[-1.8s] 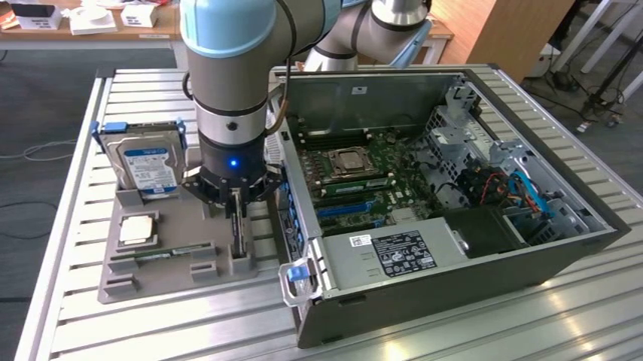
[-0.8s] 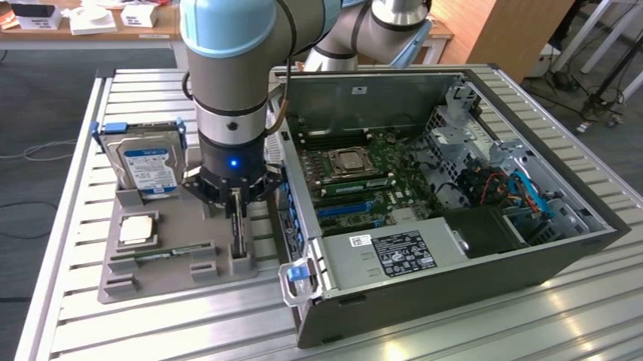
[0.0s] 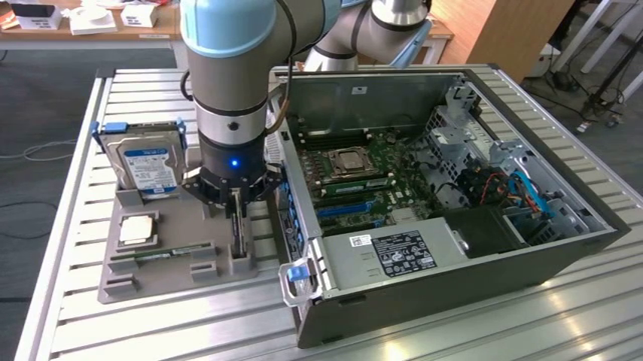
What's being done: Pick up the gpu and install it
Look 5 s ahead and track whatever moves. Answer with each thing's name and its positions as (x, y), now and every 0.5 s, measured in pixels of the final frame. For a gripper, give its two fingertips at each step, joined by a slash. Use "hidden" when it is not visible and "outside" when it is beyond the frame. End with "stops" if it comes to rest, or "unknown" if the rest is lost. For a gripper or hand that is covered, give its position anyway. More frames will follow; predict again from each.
graphics card: (237, 218) (236, 209) (235, 201) (233, 190) (232, 177) (231, 165) (230, 153) (229, 141) (228, 130) (227, 118) (233, 115)
black two-finger gripper: (228, 218)/(244, 217) (227, 209)/(244, 208) (226, 200)/(243, 199) (224, 190)/(242, 189) (223, 178)/(241, 177) (222, 166)/(240, 165) (220, 154)/(239, 153) (219, 142)/(239, 141) (218, 130)/(238, 129) (216, 118)/(237, 117) (221, 115)/(243, 114)

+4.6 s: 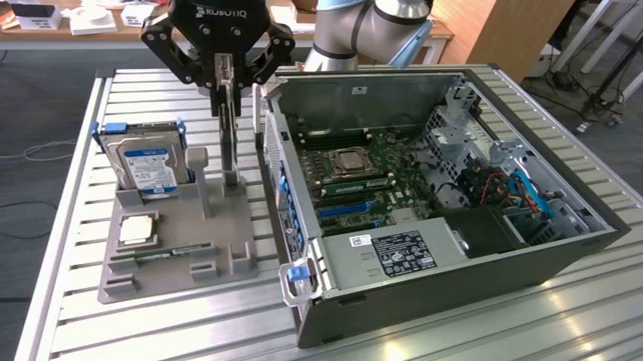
graphics card: (227, 115) (234, 115) (241, 114) (249, 113) (266, 112) (282, 111) (300, 111) (318, 110) (339, 109) (355, 107) (371, 106)
black two-finger gripper: (216, 115)/(237, 114) (223, 115)/(244, 114) (230, 114)/(251, 113) (239, 113)/(260, 112) (256, 112)/(277, 111) (271, 111)/(292, 111) (289, 110)/(310, 109) (308, 109)/(329, 108) (329, 108)/(350, 107) (347, 107)/(366, 105) (364, 106)/(382, 104)

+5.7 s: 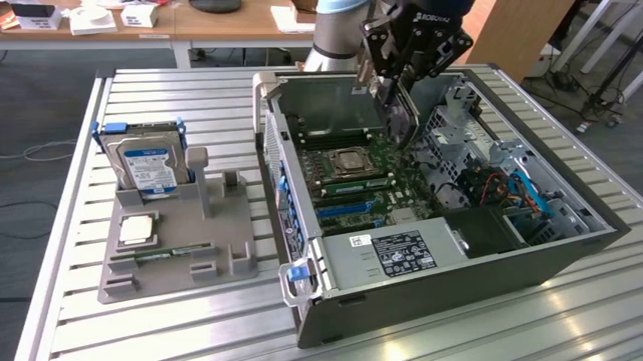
graphics card: (394, 104) (398, 104) stops
black two-finger gripper: (388, 104)/(405, 102) (393, 104)/(410, 102) (398, 104)/(415, 102) (401, 103)/(418, 101) stops

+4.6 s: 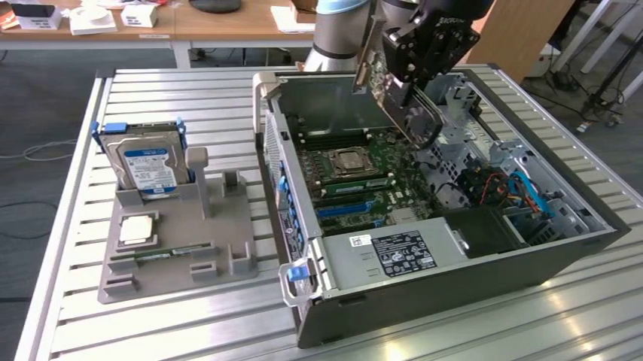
graphics card: (404, 102) (401, 102) (399, 102) (398, 102) (396, 103) (395, 104) (394, 106) (393, 107) (392, 108) stops

